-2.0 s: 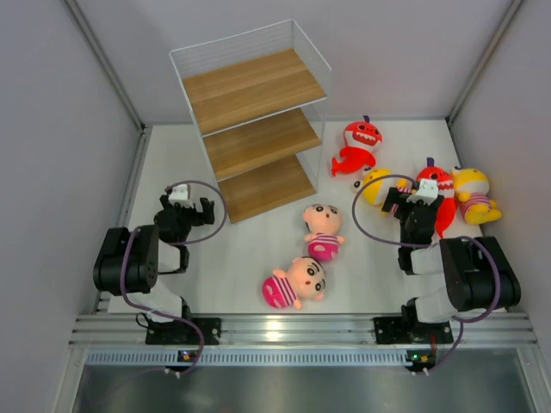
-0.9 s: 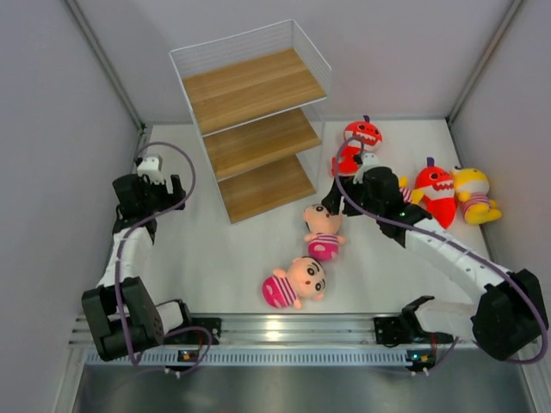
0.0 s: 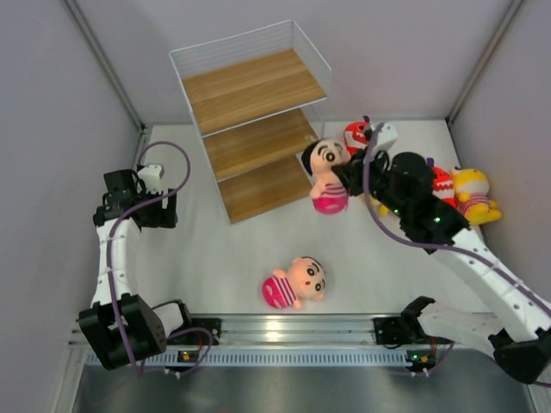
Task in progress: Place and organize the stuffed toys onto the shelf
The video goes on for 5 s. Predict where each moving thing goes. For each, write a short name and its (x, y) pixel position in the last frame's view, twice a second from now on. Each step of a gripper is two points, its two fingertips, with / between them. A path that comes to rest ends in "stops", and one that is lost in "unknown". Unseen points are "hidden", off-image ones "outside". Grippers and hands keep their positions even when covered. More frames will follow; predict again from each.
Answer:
boy doll in pink stripes: (327, 176) (363, 12) (274, 15) (276, 29) (274, 30) (272, 29) (269, 27) stops
boy doll in pink stripes: (295, 282) (295, 282) (295, 282) (295, 282) (295, 282) (295, 282) (295, 282) (295, 282) (295, 282) (294, 282) (283, 282)
robot's left gripper: (150, 217)/(176, 219) (153, 223)/(179, 224) (153, 225)/(179, 226) (153, 225)/(179, 226) (153, 225)/(179, 227) (154, 224)/(179, 226) (154, 224)/(179, 226) (154, 224)/(179, 226) (155, 229)/(180, 232) (157, 238)/(181, 242) (159, 240)/(183, 245)
robot's right gripper: (335, 165)/(335, 165) outside (278, 3)/(278, 3) (282, 23)/(282, 23) (278, 27)/(278, 26) (265, 32)/(282, 25) (263, 30)/(295, 16) (267, 35)/(298, 22) (332, 138)/(357, 131) (312, 274)/(332, 270) (298, 276)/(307, 274)

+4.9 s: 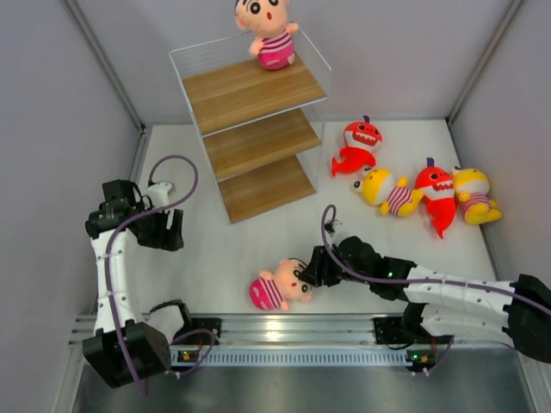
boy doll in pink stripes: (282, 284) (285, 270) (262, 236) (239, 202) (213, 180) (205, 169) (208, 158) (201, 131) (200, 93) (204, 57) (209, 51)
robot's left gripper: (159, 240)/(182, 245) (160, 240)/(182, 245) (137, 177)/(168, 191) (161, 153)/(191, 186) (170, 153)/(195, 186) (172, 150)/(191, 175) (184, 164)/(184, 164) (183, 160)/(183, 160) (165, 134)/(165, 134) (171, 147)/(171, 147) (174, 155)/(174, 155)
robot's right gripper: (299, 276)/(310, 273) (295, 258)/(296, 257) (299, 183)/(299, 183) (266, 175)/(266, 174) (224, 162)/(224, 161) (209, 161)/(209, 161) (204, 153)/(205, 152) (203, 124)/(203, 123) (211, 51)/(212, 51) (207, 35)/(208, 35) (213, 36)/(213, 35)

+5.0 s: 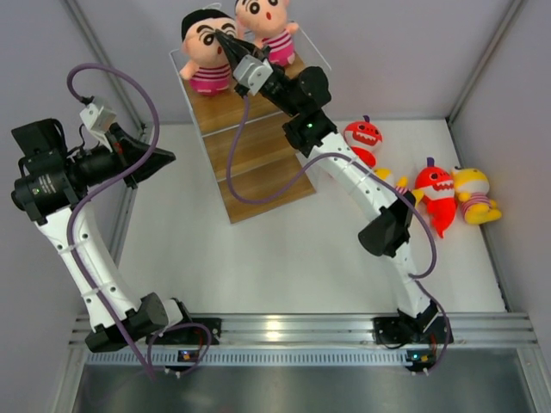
robot's right gripper: (212, 35)/(213, 34) (204, 45)/(209, 37) (200, 49)/(215, 28) (205, 44)/(206, 42) (210, 32)/(210, 31) (206, 41)/(206, 40) (202, 49)/(217, 26) (198, 65)/(214, 39) (210, 68)/(211, 67) (214, 79)/(215, 79) (211, 75)/(212, 75)

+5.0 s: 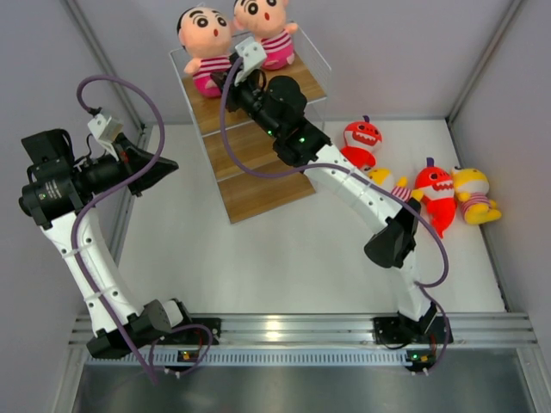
yellow frog plush in striped shirt: (387, 192) (387, 192) (387, 192) (387, 192) (387, 192) (387, 192) (388, 195) (371, 171) (319, 156) (314, 177) (305, 203)
robot's left gripper: (177, 164)/(177, 164) (177, 164)/(177, 164) (177, 167)/(177, 167) (170, 190)/(173, 191) (160, 209)/(170, 210) stops
robot's right gripper: (211, 75)/(211, 75) (206, 80)/(214, 73) (207, 72)/(225, 57) (290, 80)/(328, 55) (396, 152)/(421, 158) (379, 171)/(399, 177) (377, 182)/(380, 183) (374, 150)/(375, 151) (320, 142)/(321, 141) (320, 166)/(321, 166) (310, 190)/(310, 190)

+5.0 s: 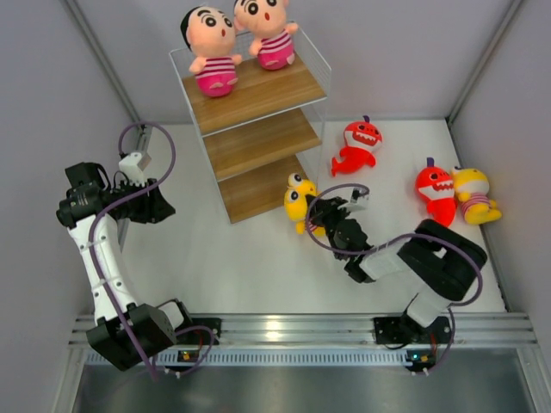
yellow frog plush in striped shirt: (304, 205) (290, 203) (267, 210) (244, 208) (229, 216) (223, 221) (223, 231) (226, 233) (258, 217) (273, 177) (270, 164)
robot's left gripper: (163, 208)/(174, 210) (164, 208)/(175, 210) (199, 221)/(213, 230) (208, 221)/(224, 244) (209, 213)/(218, 223) (207, 221)/(208, 223) (207, 230)/(208, 232) (209, 232)/(211, 234) (196, 221)/(214, 244) (191, 221)/(210, 244) (190, 221)/(209, 244)
robot's right gripper: (309, 194)/(309, 194) (294, 191)/(294, 191) (270, 201)/(270, 201) (238, 199)/(239, 199) (227, 208)/(228, 207) (237, 229)/(259, 202) (233, 249)/(239, 212) (226, 226)/(227, 220) (269, 212)/(269, 212) (280, 174)/(281, 174) (279, 158)/(279, 157)

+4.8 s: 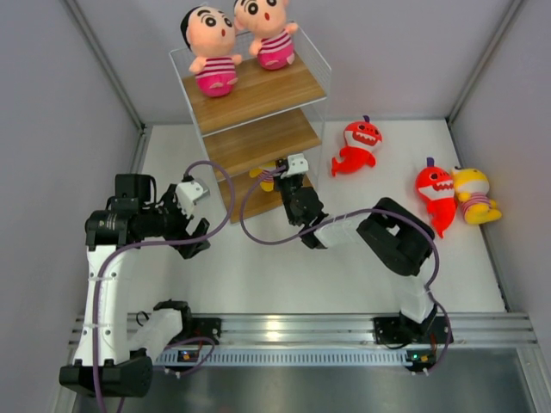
robot's left gripper: (190, 221)/(209, 244) (189, 221)/(209, 245) (188, 221)/(208, 245) (188, 221)/(208, 245) (188, 221)/(207, 245) (188, 221)/(207, 245) (188, 221)/(207, 245) (188, 221)/(207, 245) (187, 221)/(207, 246) (183, 224)/(204, 248) (176, 227)/(199, 249)
robot's right gripper: (278, 157)/(279, 157) (278, 156)/(278, 156) (283, 152)/(283, 152) (281, 151)/(286, 150) (275, 153)/(292, 150) (272, 157)/(297, 151) (269, 160)/(297, 152) (274, 182)/(303, 171) (294, 214)/(318, 190) (386, 163)/(417, 162) (461, 150)/(487, 168)

